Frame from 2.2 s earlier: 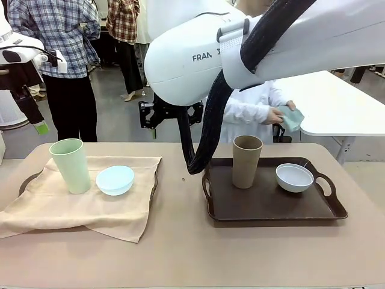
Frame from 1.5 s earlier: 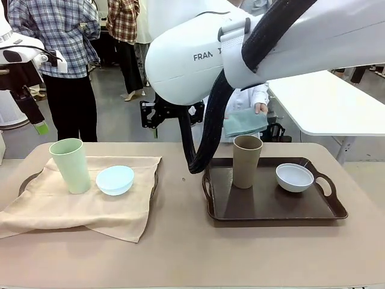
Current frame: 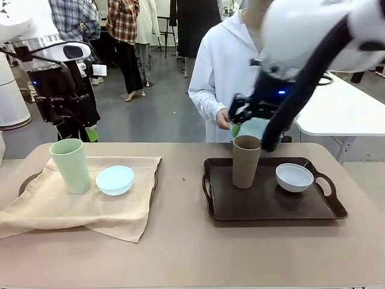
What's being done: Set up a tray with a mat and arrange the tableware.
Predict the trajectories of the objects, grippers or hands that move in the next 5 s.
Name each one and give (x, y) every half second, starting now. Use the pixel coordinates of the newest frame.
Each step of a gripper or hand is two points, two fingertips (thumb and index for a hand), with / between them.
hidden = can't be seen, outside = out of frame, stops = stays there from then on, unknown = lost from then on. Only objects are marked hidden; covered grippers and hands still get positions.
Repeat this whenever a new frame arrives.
teal cloth mat: (255, 129) (253, 129) (250, 129) (246, 128) (244, 124) (251, 122) (249, 122) (247, 123) (245, 123) (241, 122) (240, 126)
hand on the left: (232, 120)/(232, 126) (229, 120)/(229, 126) (227, 120)/(225, 125) (223, 118)/(221, 124) (220, 120)/(218, 127) (226, 121)/(225, 132) (232, 112)/(231, 124) (239, 104)/(237, 117) (240, 101)/(239, 113) (234, 104)/(234, 112) (235, 107)/(233, 113)
hand on the right: (278, 120)/(281, 126) (274, 121)/(279, 126) (271, 121)/(277, 127) (266, 120)/(272, 126) (260, 111)/(266, 117) (256, 100)/(262, 105) (250, 100)/(257, 105) (245, 100)/(252, 105) (240, 100)/(248, 105) (240, 99)/(248, 104) (241, 102)/(249, 107)
robot's left gripper: (92, 140)/(67, 137) (81, 115)/(59, 127) (62, 119)/(45, 136) (62, 102)/(49, 125) (20, 79)/(19, 115) outside outside outside (1, 76)/(3, 113) (70, 83)/(58, 103) (129, 128)/(117, 124)
robot's right gripper: (263, 141)/(234, 136) (308, 149)/(283, 132) (337, 149)/(315, 127) (344, 146)/(325, 121) outside outside outside outside outside outside outside/(378, 143)

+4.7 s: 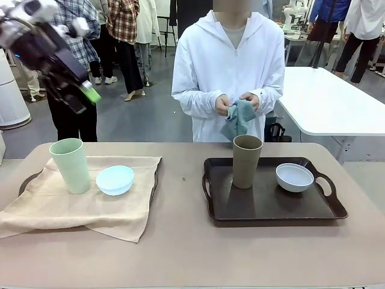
brown cup: (247, 161) (247, 161) (247, 161) (247, 161) (247, 161) (247, 161) (247, 161) (247, 161) (247, 161) (252, 160) (254, 160)
teal cloth mat: (239, 121) (240, 130) (247, 128) (251, 129) (249, 123) (242, 124) (235, 120) (239, 122) (245, 123) stops
hand on the left: (232, 105)/(230, 112) (238, 108)/(235, 114) (224, 107)/(221, 113) (207, 107)/(203, 112) (202, 102)/(199, 107) (215, 83)/(214, 88) (229, 79)/(228, 85) (236, 86)/(234, 92) (244, 90)/(244, 96) (242, 94)/(241, 101) (241, 96)/(239, 104)
hand on the right: (241, 98)/(248, 104) (241, 105)/(249, 109) (261, 106)/(268, 110) (287, 108)/(292, 110) (293, 109)/(298, 110) (277, 117)/(281, 121) (260, 109)/(257, 115) (256, 101)/(254, 107) (255, 98)/(254, 102) (252, 92)/(252, 98) (249, 90)/(250, 96)
robot's left gripper: (96, 102)/(82, 111) (147, 136)/(135, 127) (153, 139)/(140, 128) (178, 144)/(169, 130) (201, 159)/(199, 144) (206, 160)/(205, 147) (212, 166)/(212, 152) (216, 177)/(222, 162) (222, 181)/(228, 166) (235, 179)/(238, 162) (237, 175)/(237, 159)
robot's right gripper: outside outside/(370, 151) outside/(367, 152) (381, 161)/(346, 153) (348, 165)/(317, 159) (340, 165)/(310, 159) (333, 172)/(305, 166) (330, 176)/(304, 170) (324, 176)/(299, 170) (318, 179)/(293, 173) (318, 181)/(293, 174)

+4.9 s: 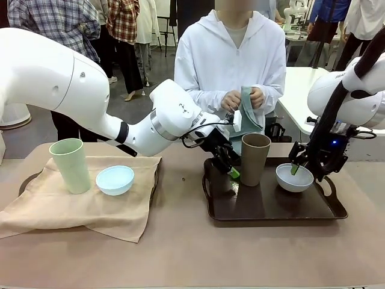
brown cup: (254, 160) (254, 160) (254, 160) (257, 160) (259, 161) (260, 161) (260, 159) (258, 151) (252, 131) (252, 111) (256, 103)
light grey bowl: (295, 178) (295, 178) (295, 178) (295, 178) (295, 178) (293, 177) (290, 178) (293, 175) (306, 161) (319, 139) (324, 124)
teal cloth mat: (246, 123) (245, 124) (247, 122) (247, 117) (247, 113) (247, 110) (246, 112) (248, 112) (253, 110) (252, 105) (248, 108)
hand on the left: (242, 96)/(239, 104) (239, 96)/(238, 104) (235, 92)/(235, 99) (237, 86)/(236, 93) (239, 80)/(237, 88) (241, 77)/(237, 85) (240, 78)/(235, 85) (232, 80)/(227, 87) (217, 83)/(213, 89) (198, 81)/(196, 88) (192, 88)/(190, 94)
hand on the right: (251, 91)/(250, 96) (241, 87)/(247, 94) (244, 86)/(247, 93) (249, 84)/(251, 91) (254, 82)/(255, 89) (258, 82)/(257, 88) (259, 82)/(259, 89) (267, 79)/(271, 86) (287, 74)/(293, 81) (304, 67)/(304, 76) (310, 76)/(303, 84)
robot's left gripper: (237, 176)/(238, 159) (237, 175)/(237, 159) (242, 173)/(242, 156) (248, 175)/(249, 158) (253, 178)/(254, 161) (258, 174)/(258, 166) (258, 174)/(258, 164) (255, 170)/(255, 156) (242, 156)/(241, 142) (249, 128)/(245, 111) (253, 127)/(248, 108)
robot's right gripper: (318, 181)/(293, 174) (318, 181)/(293, 175) (318, 185)/(293, 178) (317, 184)/(293, 178) (318, 185)/(293, 178) (306, 185)/(302, 184) (306, 185)/(302, 184) (305, 184)/(304, 184) (320, 166)/(319, 166) (343, 139)/(341, 139) (344, 126)/(343, 126)

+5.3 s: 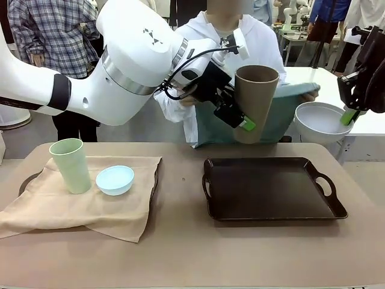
brown cup: (254, 104) (255, 104) (255, 104) (255, 104) (255, 104) (255, 104) (255, 104) (254, 108) (247, 132) (244, 153) (243, 158)
light grey bowl: (324, 123) (324, 123) (324, 123) (324, 123) (324, 123) (324, 123) (324, 123) (322, 127) (311, 145) (301, 172) (299, 176)
teal cloth mat: (249, 114) (264, 143) (277, 172) (281, 194) (279, 197) (277, 199) stops
hand on the left: (196, 98)/(194, 103) (202, 133)/(200, 140) (209, 169)/(205, 178) (215, 197)/(210, 203) (212, 175)/(209, 180) (210, 153)/(208, 158) (208, 135)/(207, 140) outside outside outside outside
hand on the right: (311, 89)/(304, 95) (332, 128)/(335, 132) (351, 167)/(361, 169) (350, 197)/(361, 199) (324, 174)/(332, 177) (298, 151)/(303, 155) (277, 132)/(280, 138) outside outside outside outside
robot's left gripper: (252, 126)/(247, 108) (252, 127)/(248, 108) (252, 126)/(248, 108) (252, 126)/(248, 108) (253, 127)/(248, 108) (253, 127)/(248, 108) (253, 127)/(248, 108) (253, 127)/(248, 108) (244, 150)/(241, 133) (243, 171)/(241, 154) (242, 178)/(240, 161)
robot's right gripper: (347, 124)/(345, 124) (347, 124)/(346, 124) (347, 124)/(346, 124) (347, 124)/(346, 124) (347, 124)/(346, 124) (347, 124)/(346, 124) (347, 124)/(346, 124) (347, 124)/(346, 124) (333, 145)/(332, 145) (318, 178)/(317, 178) (317, 177)/(316, 177)

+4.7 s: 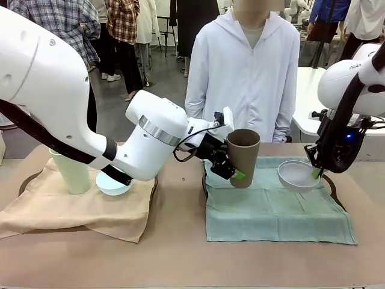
brown cup: (243, 158) (242, 159) (242, 164) (241, 168) (239, 169) stops
light grey bowl: (299, 176) (299, 176) (295, 182) (294, 185) stops
robot's left gripper: (243, 177)/(240, 160) (242, 178)/(240, 160) (241, 183)/(239, 165) (240, 187)/(238, 168) (237, 184)/(235, 165) (222, 182)/(219, 166) (200, 173)/(194, 159) (189, 165)/(169, 152) stops
robot's right gripper: (317, 178)/(315, 178) (317, 178)/(315, 178) (313, 183)/(311, 183) (314, 187)/(304, 186) (321, 184)/(300, 181) (328, 177)/(303, 174) (333, 169)/(308, 168) (333, 164)/(308, 165) stops

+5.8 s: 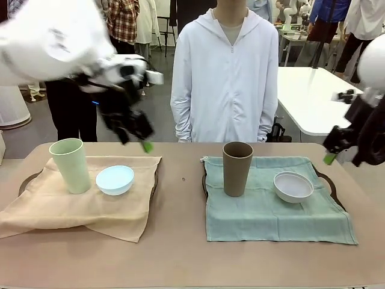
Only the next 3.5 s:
robot's left gripper: (152, 152)/(131, 144) (68, 128)/(48, 130) (59, 130)/(39, 131) (20, 121)/(12, 137) outside outside stops
robot's right gripper: (352, 165)/(325, 163) outside outside outside outside outside stops

